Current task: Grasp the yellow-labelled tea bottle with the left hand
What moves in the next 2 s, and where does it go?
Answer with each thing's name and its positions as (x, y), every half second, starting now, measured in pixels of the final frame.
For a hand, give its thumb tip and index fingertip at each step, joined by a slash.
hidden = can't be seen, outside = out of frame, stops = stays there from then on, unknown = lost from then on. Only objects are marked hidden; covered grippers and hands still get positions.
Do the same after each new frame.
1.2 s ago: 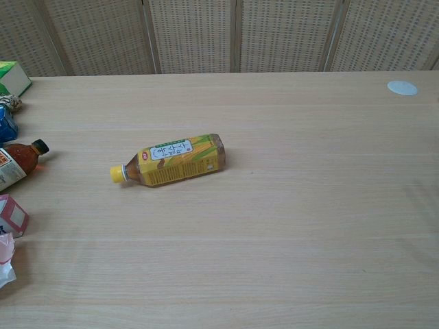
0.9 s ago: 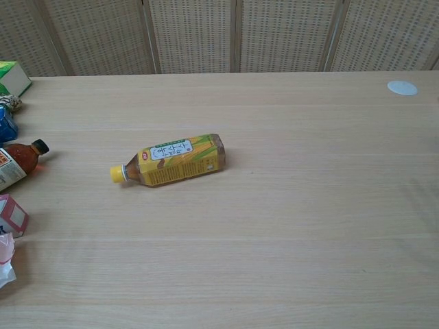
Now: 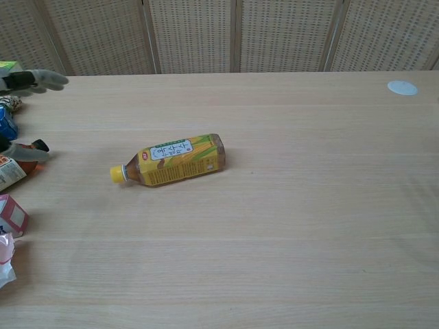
yellow-labelled tea bottle: (173, 162) (173, 162) (175, 161) (163, 140) (146, 112)
left robot hand: (49, 157)/(68, 81) (141, 169)/(152, 109) (187, 172)/(188, 131) (184, 142)/(181, 113) (169, 111)/(162, 80)

